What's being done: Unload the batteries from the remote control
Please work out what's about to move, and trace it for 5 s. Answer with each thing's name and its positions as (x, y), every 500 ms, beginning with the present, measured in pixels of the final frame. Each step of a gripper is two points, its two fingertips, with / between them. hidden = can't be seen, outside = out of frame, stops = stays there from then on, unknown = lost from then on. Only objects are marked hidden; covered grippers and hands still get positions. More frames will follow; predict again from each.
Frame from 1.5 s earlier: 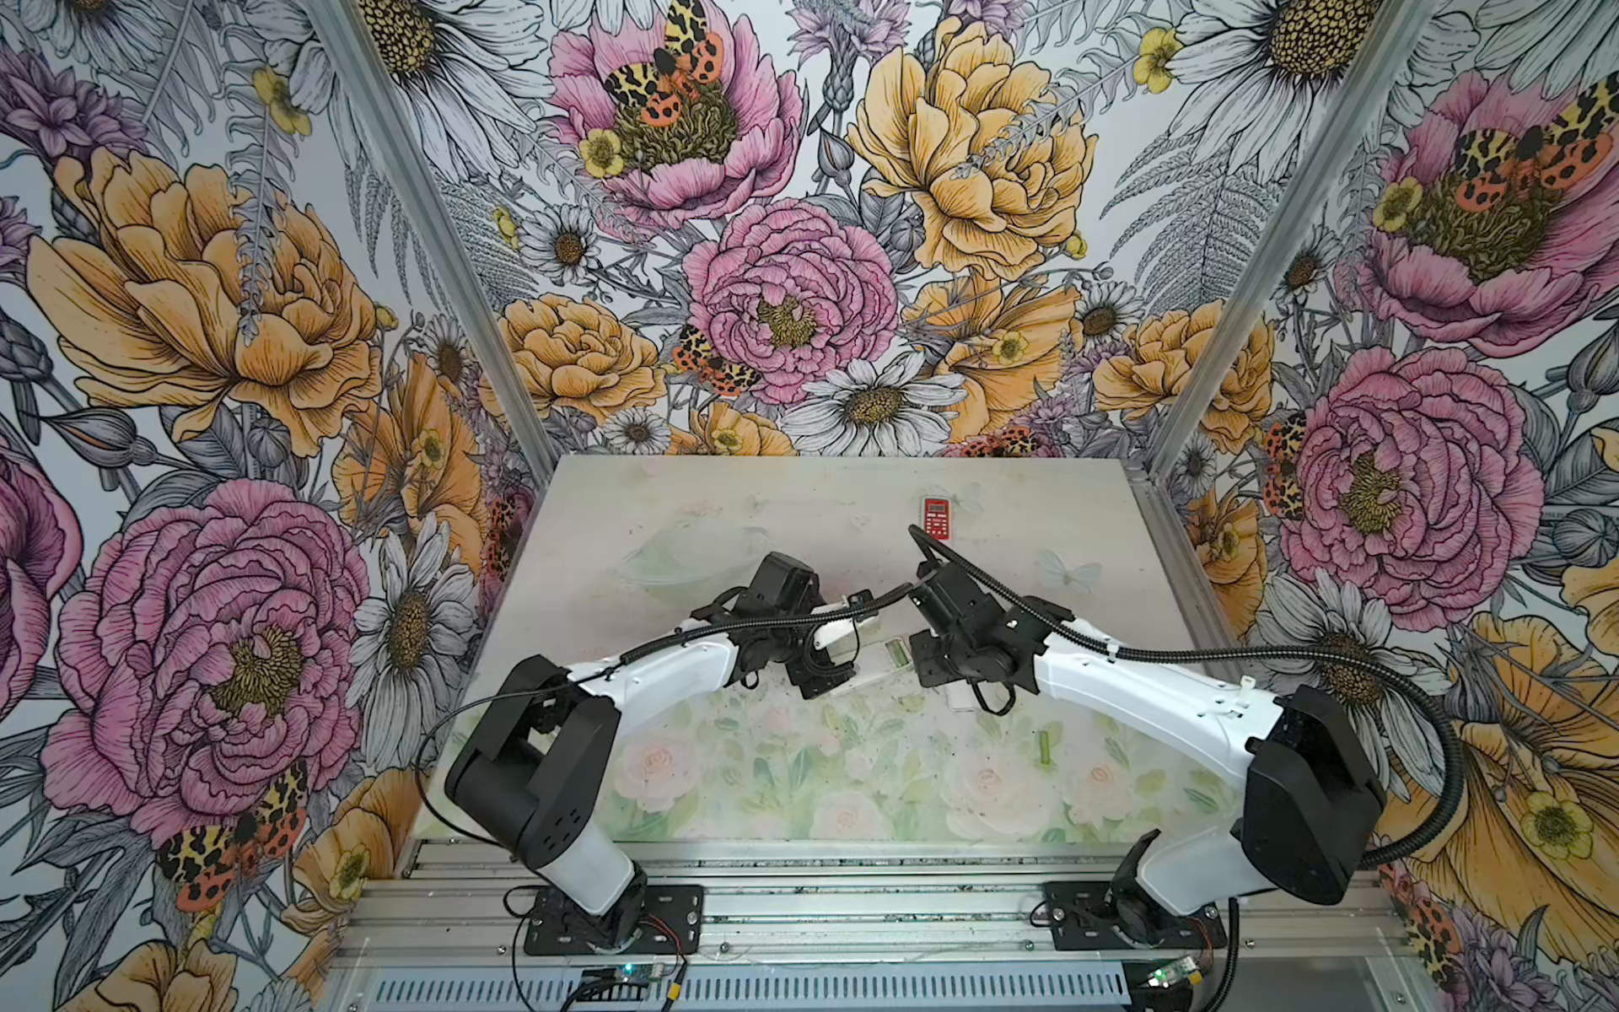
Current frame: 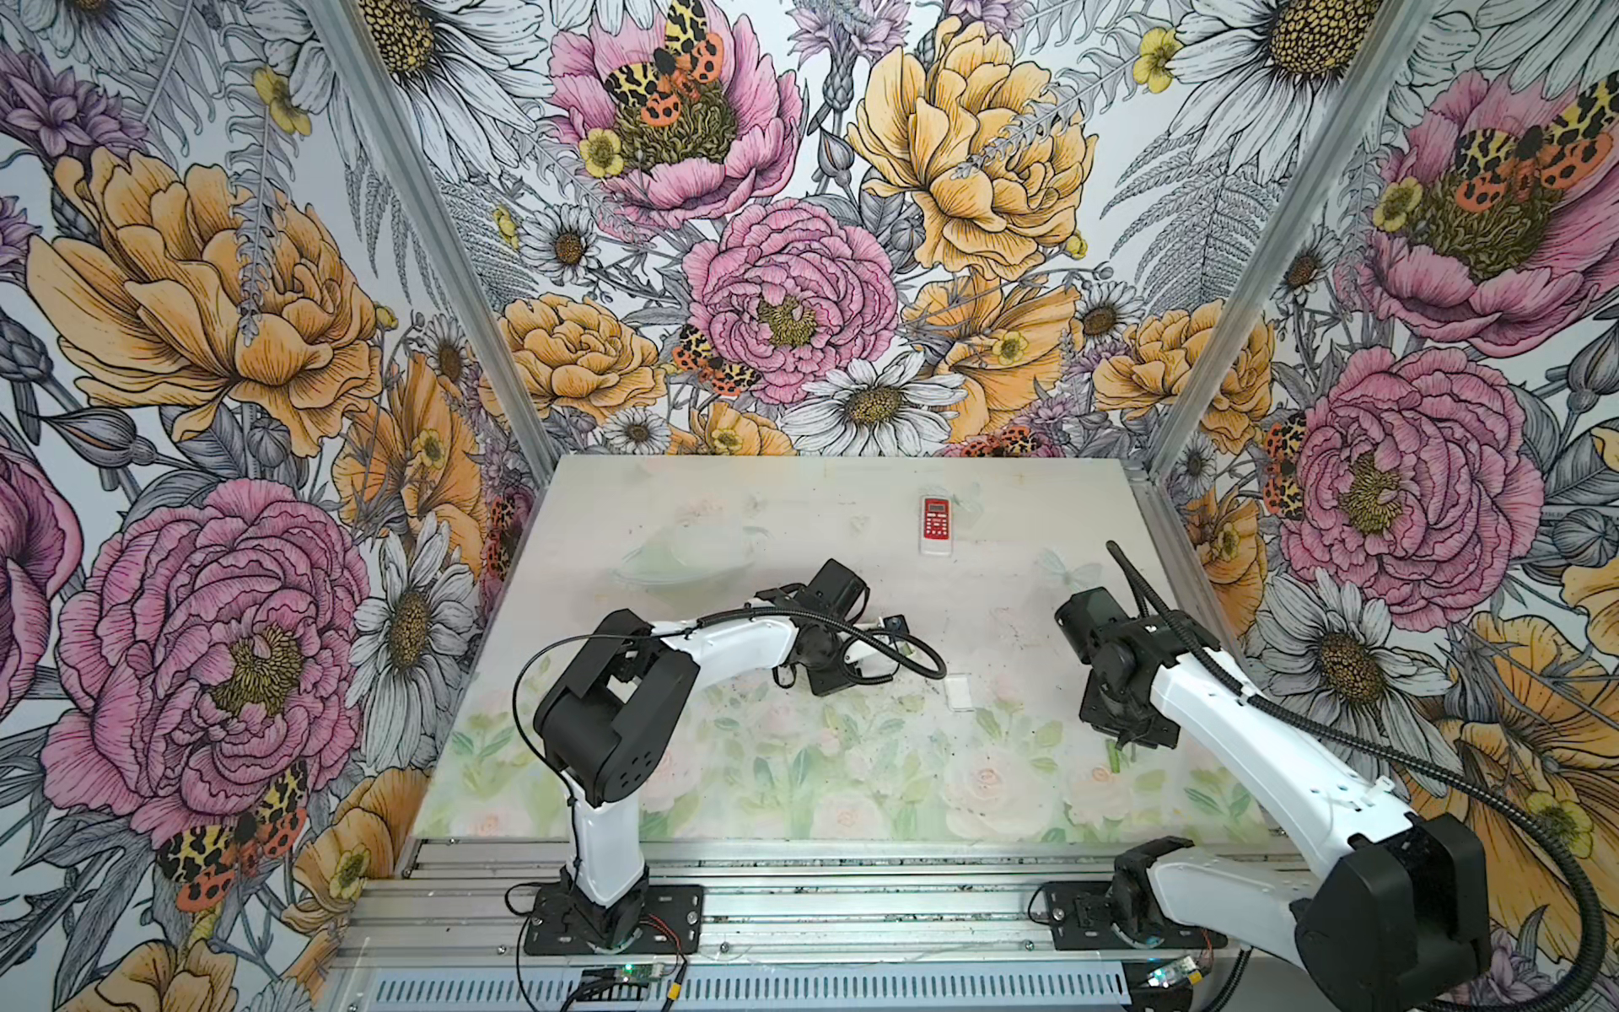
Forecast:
white remote control: (860, 658) (860, 658) (860, 658) (860, 658) (860, 658) (882, 662) (893, 660) (890, 656) (863, 651) (854, 642) (853, 634)
black and orange screwdriver: hidden hidden (1093, 688) (989, 636) (977, 637) (979, 636) (989, 629) stops
green battery: (1113, 754) (1082, 750) (1052, 747) (1007, 742) (981, 737) (966, 736) stops
left gripper: (855, 678)/(842, 648) (855, 678)/(842, 648) (855, 678)/(842, 648) (855, 678)/(842, 648) (853, 683)/(840, 650) (881, 689)/(868, 654) (899, 683)/(885, 649) (900, 677)/(884, 644) (871, 672)/(852, 640) (862, 656)/(840, 630) (856, 657)/(834, 629)
right gripper: (1116, 744)/(1093, 721) (1101, 723)/(1081, 700) (1086, 702)/(1068, 679) (981, 644)/(975, 626) (964, 645)/(962, 627) (964, 644)/(961, 626) (974, 639)/(972, 621) stops

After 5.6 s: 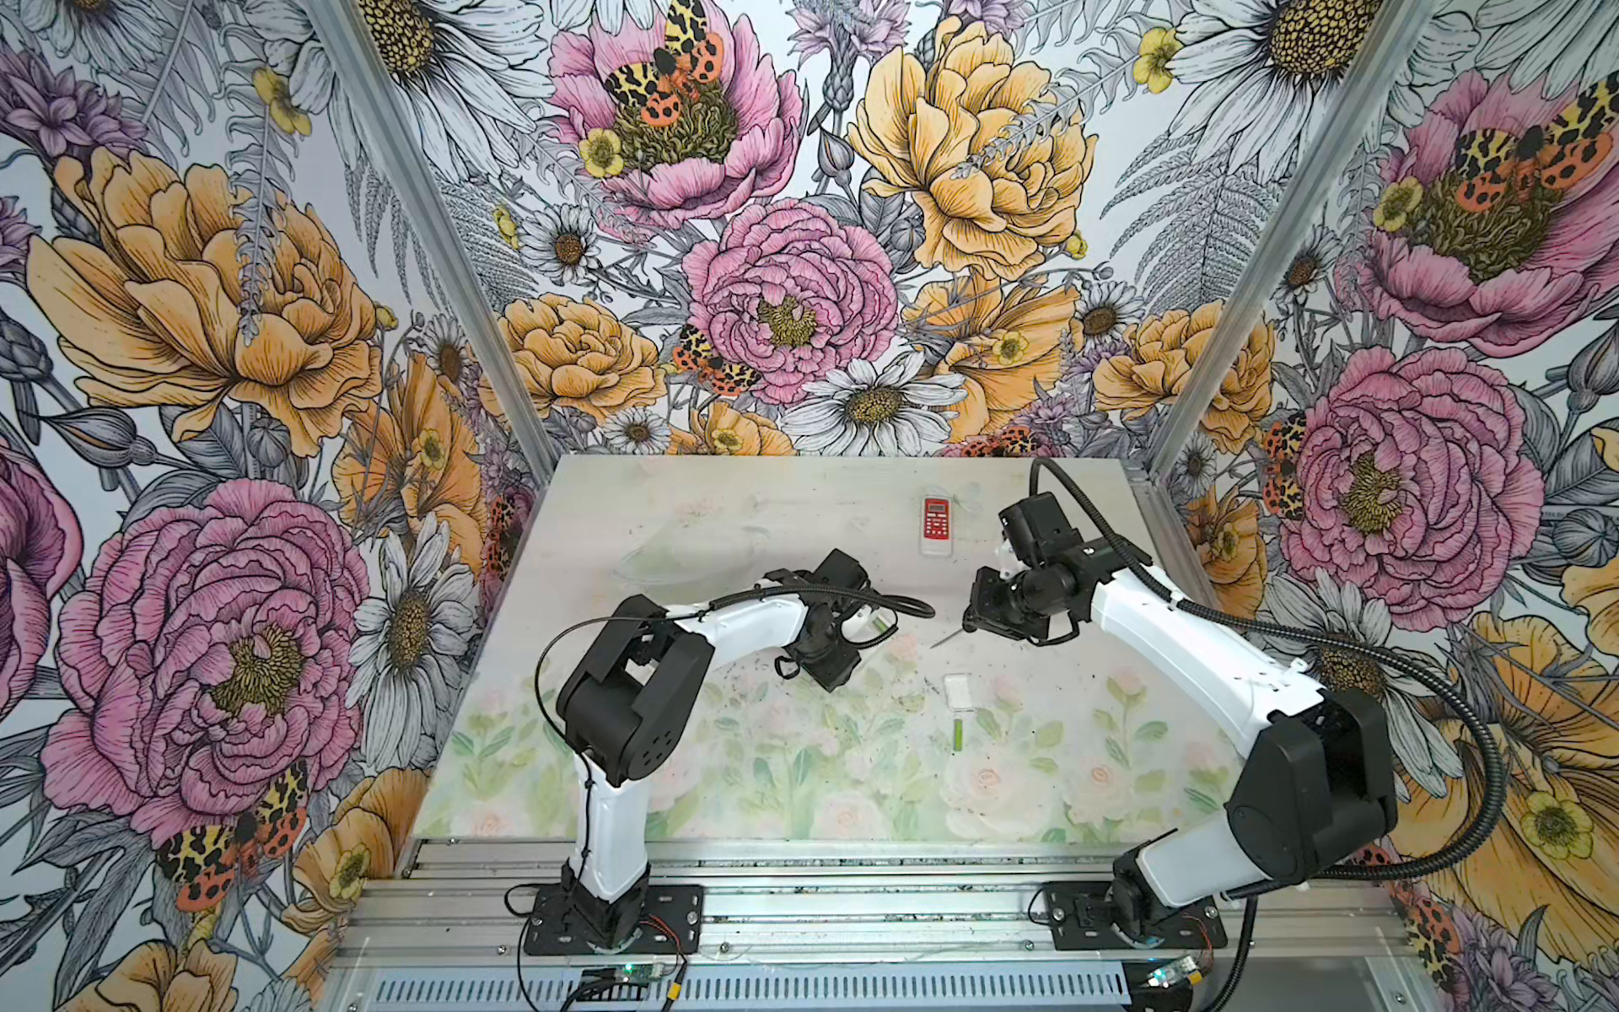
black and orange screwdriver: (979, 622) (962, 624) (942, 613) (928, 615) stops
right gripper: (971, 632)/(966, 615) (955, 636)/(947, 621) (935, 621)/(926, 608) (921, 625)/(911, 612) stops

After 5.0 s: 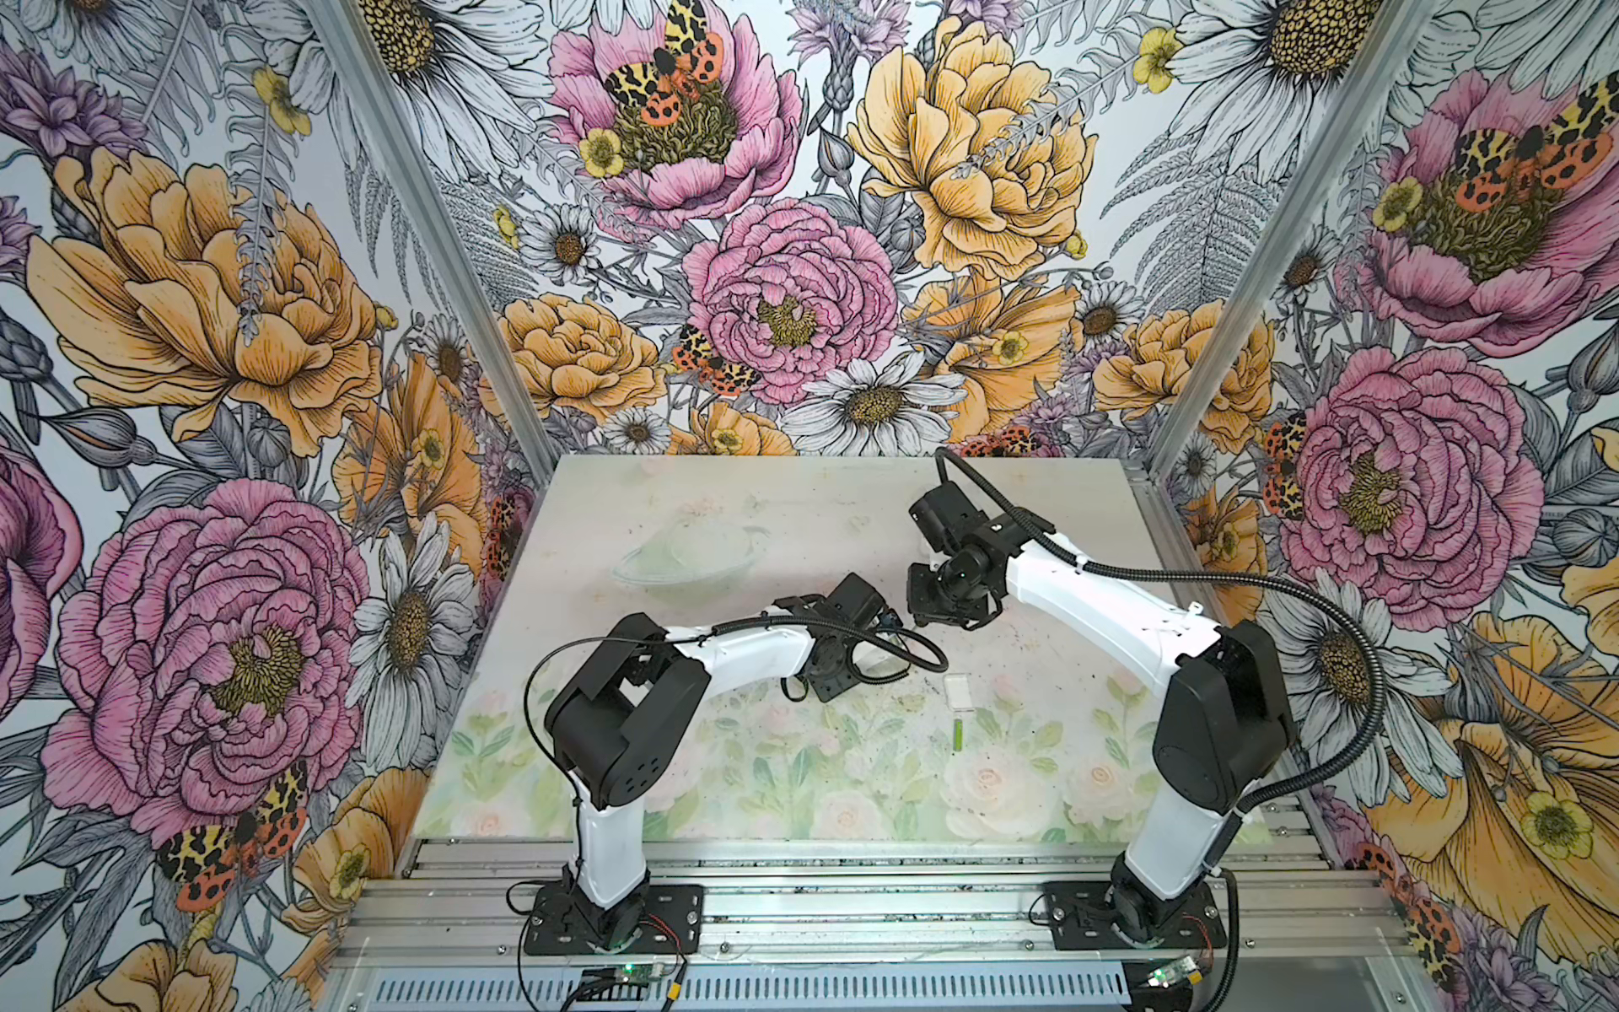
black and orange screwdriver: (928, 612) (918, 635) (918, 648) (914, 640) (915, 639) (914, 633) (917, 636) (921, 641) (921, 641) (924, 630) (931, 612)
right gripper: (921, 622)/(911, 610) (911, 645)/(903, 627) (914, 659)/(914, 639) (911, 649)/(911, 629) (910, 646)/(909, 625) (906, 638)/(903, 618) (908, 642)/(905, 622) (913, 648)/(911, 628) (913, 649)/(912, 628) (914, 639)/(910, 620) (916, 625)/(908, 610)

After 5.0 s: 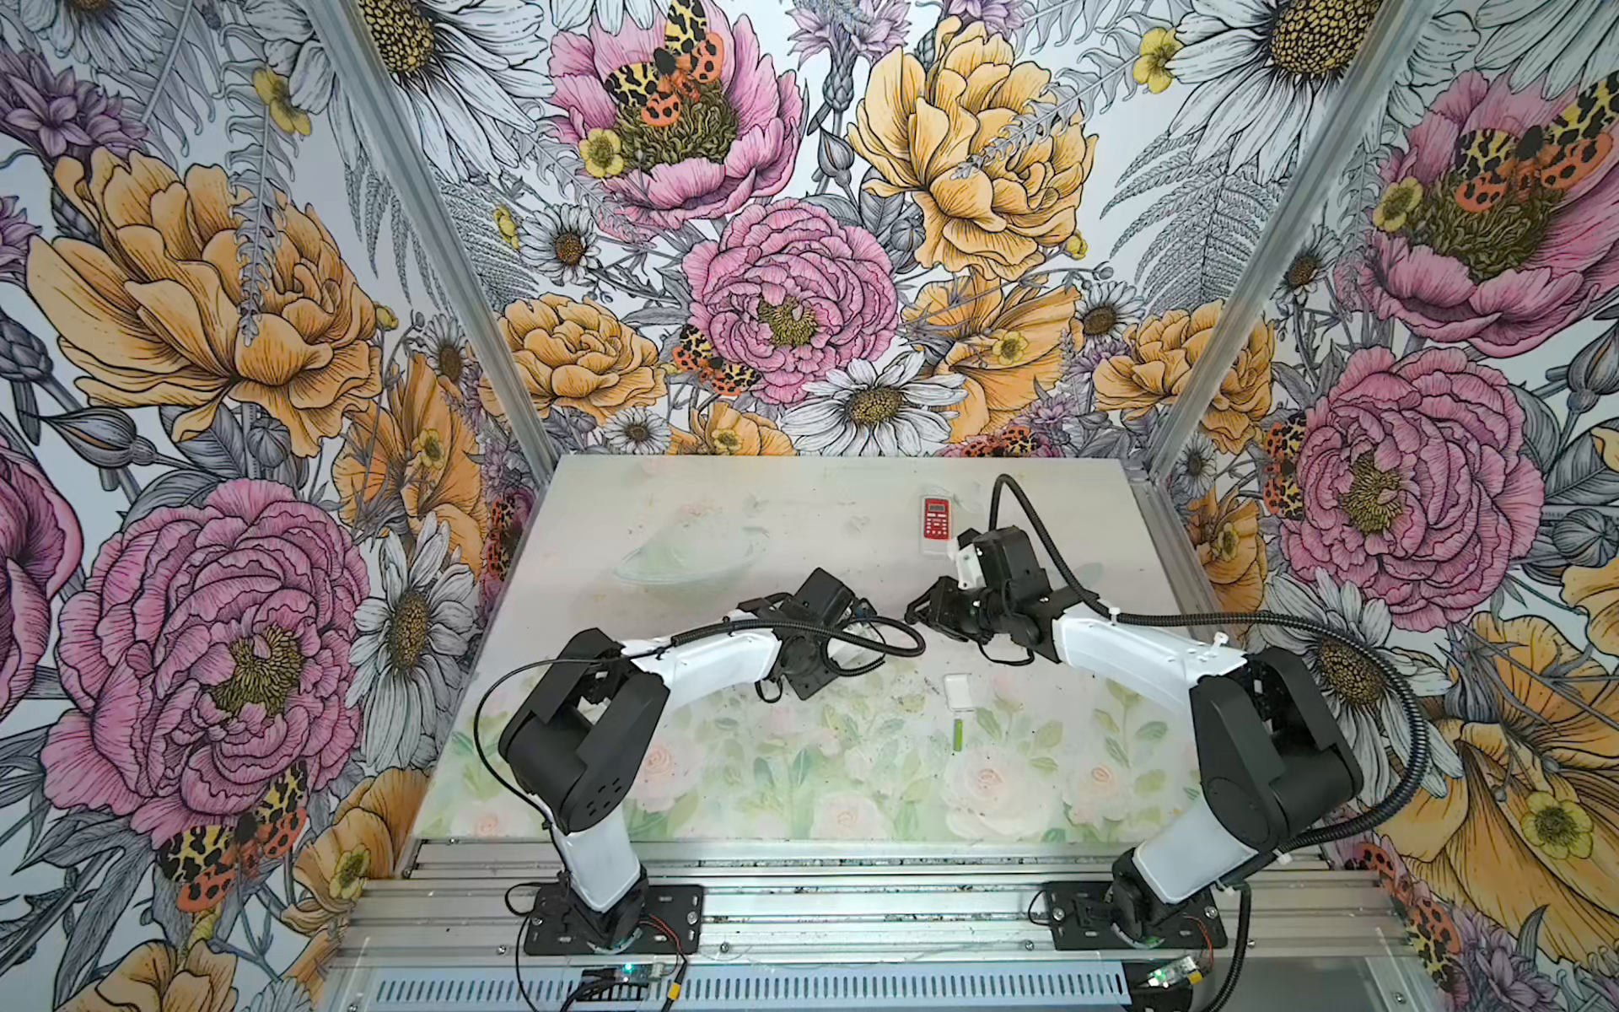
black and orange screwdriver: (931, 612) (942, 618) (971, 612) (1032, 580) (1020, 620) (989, 629) stops
left gripper: (832, 678)/(820, 645) (837, 678)/(822, 645) (844, 660)/(835, 627) (886, 583)/(899, 549) (940, 558)/(944, 519) (906, 525)/(905, 485) (851, 487)/(847, 444) (835, 533)/(833, 489) (826, 528)/(823, 482) (820, 521)/(812, 476) (832, 503)/(804, 476)
right gripper: (916, 625)/(908, 610) (930, 628)/(923, 613) (966, 621)/(960, 605) (1025, 595)/(1025, 573) (1024, 635)/(1028, 608) (979, 586)/(996, 571) (920, 523)/(951, 528) (915, 533)/(949, 537) (914, 539)/(949, 541) (918, 541)/(949, 541) (906, 562)/(931, 557)

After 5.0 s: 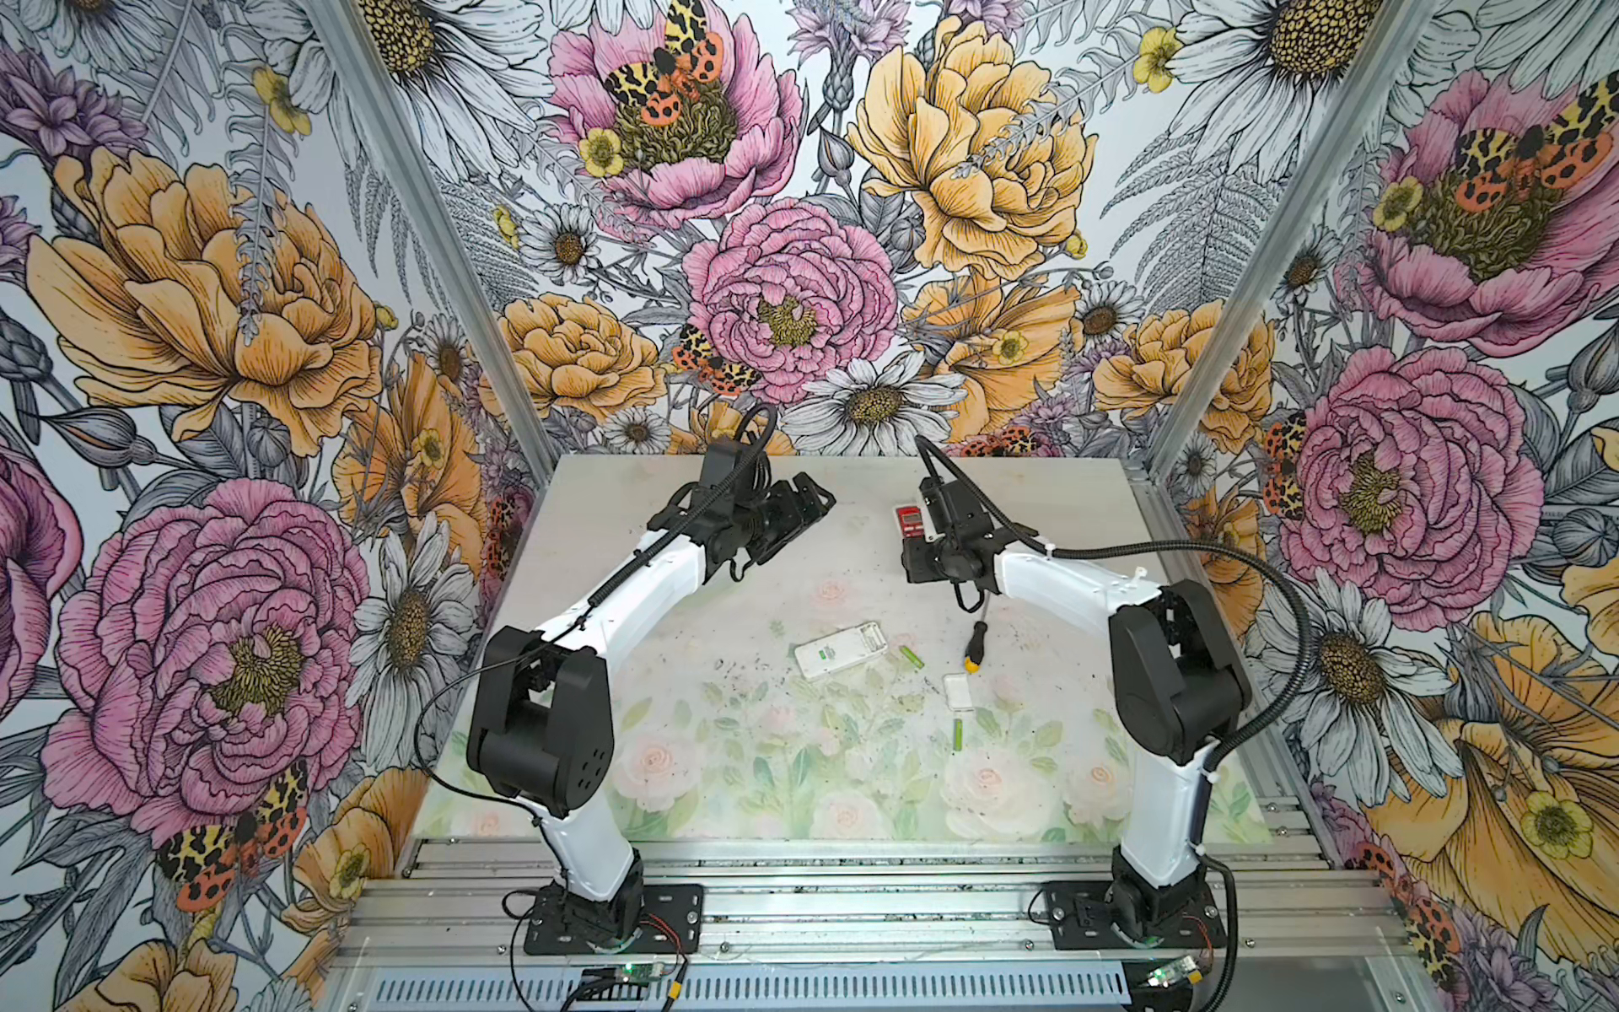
red and white remote control: (913, 534) (871, 550) (840, 557) (807, 502) (815, 473) (817, 480) (837, 509) (873, 572) (827, 577) (802, 564) (794, 544)
left gripper: (832, 503)/(804, 476) (832, 546)/(819, 507) (825, 569)/(822, 524) (790, 512)/(787, 482) (794, 491)/(792, 460) (799, 498)/(801, 465) (806, 517)/(815, 467) (797, 544)/(815, 491) (802, 572)/(830, 536) (779, 569)/(799, 539) (772, 544)/(787, 511)
right gripper: (906, 562)/(931, 557) (869, 577)/(891, 566) (840, 587)/(863, 569) (873, 549)/(851, 511) (837, 541)/(820, 509) (837, 519)/(838, 493) (850, 538)/(853, 513) (875, 592)/(885, 569) (837, 597)/(840, 572) (837, 605)/(837, 582) (825, 584)/(821, 557)

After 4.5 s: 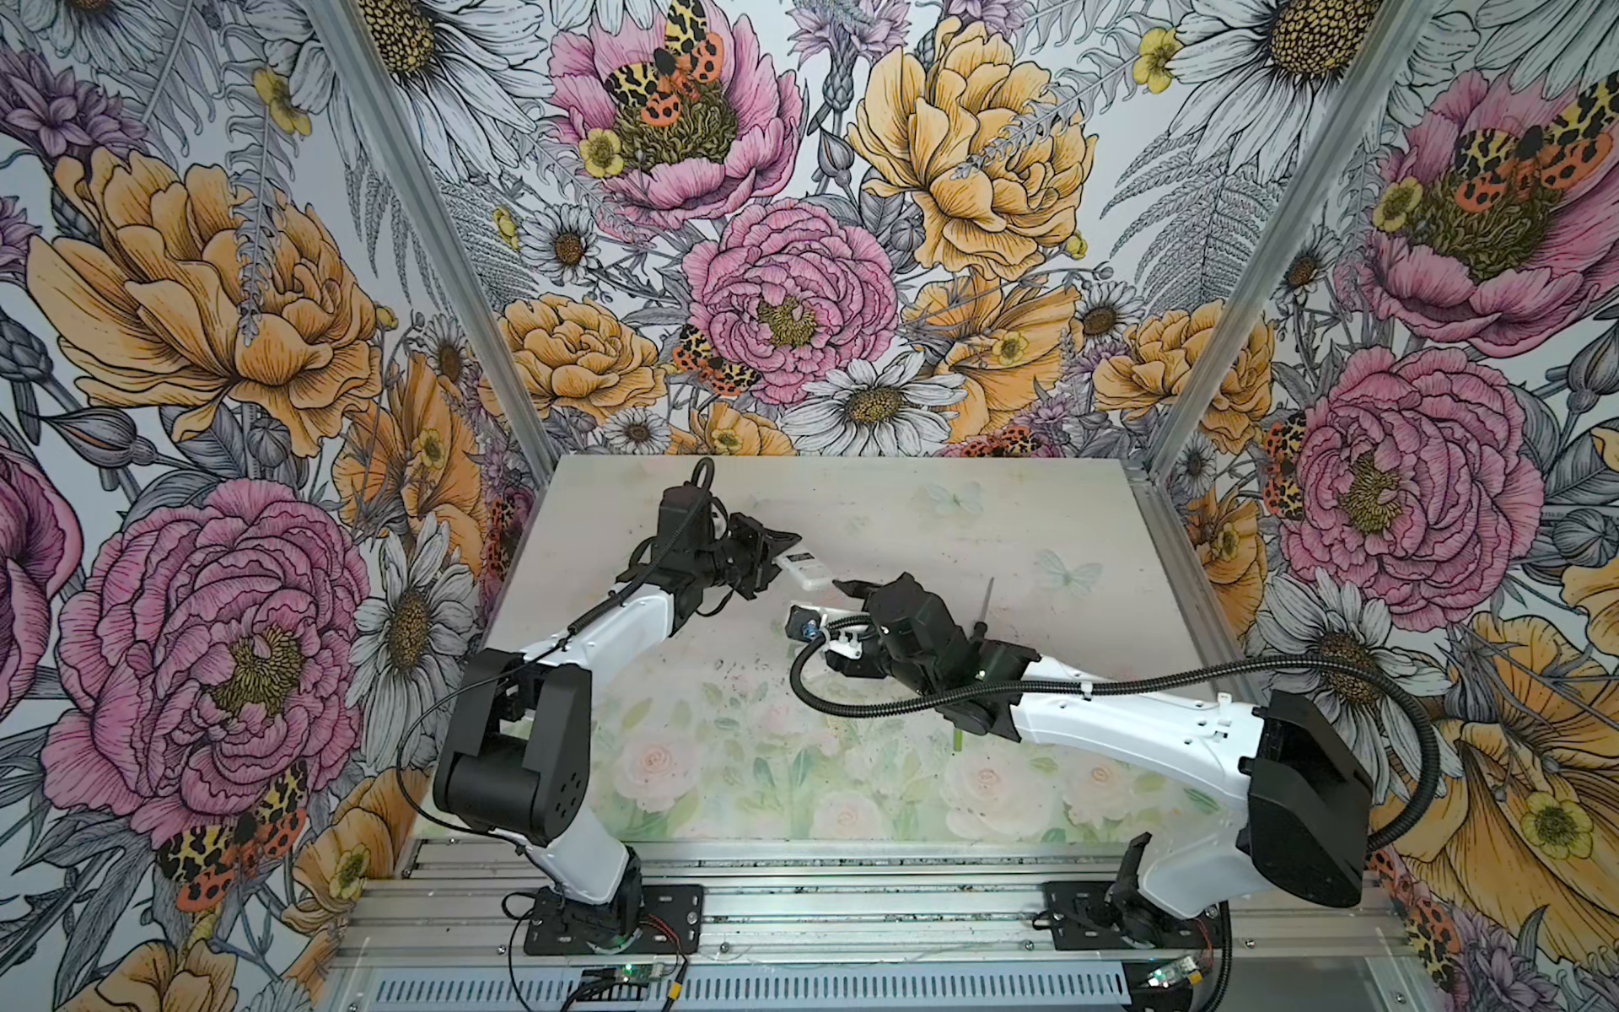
red and white remote control: (802, 564) (794, 544) (787, 524) (794, 524) (802, 536) (800, 556) (789, 592) (777, 622) (764, 633) stops
black and orange screwdriver: (979, 627) (979, 627) (979, 627) (979, 627) hidden hidden (979, 627) (978, 625) (972, 610) (909, 572) (880, 594)
small white battery cover: (820, 577) (812, 562) (804, 546) (812, 546) (820, 557) (834, 582) (853, 615) stops
left gripper: (779, 569)/(799, 539) (772, 544)/(787, 511) (764, 519)/(774, 483) (772, 519)/(784, 486) (777, 529)/(787, 498) (778, 546)/(787, 516) (771, 582)/(777, 552) (764, 595)/(764, 562) (754, 544)/(749, 515) (791, 541)/(808, 505) (813, 581)/(837, 534)
right gripper: (837, 605)/(837, 582) (825, 584)/(821, 557) (812, 564)/(804, 531) (815, 564)/(809, 536) (825, 574)/(817, 552) (852, 591)/(842, 570) (914, 622)/(894, 597) (980, 640)/(953, 618) (988, 638)/(962, 632) (933, 609)/(910, 593) (904, 631)/(880, 609)

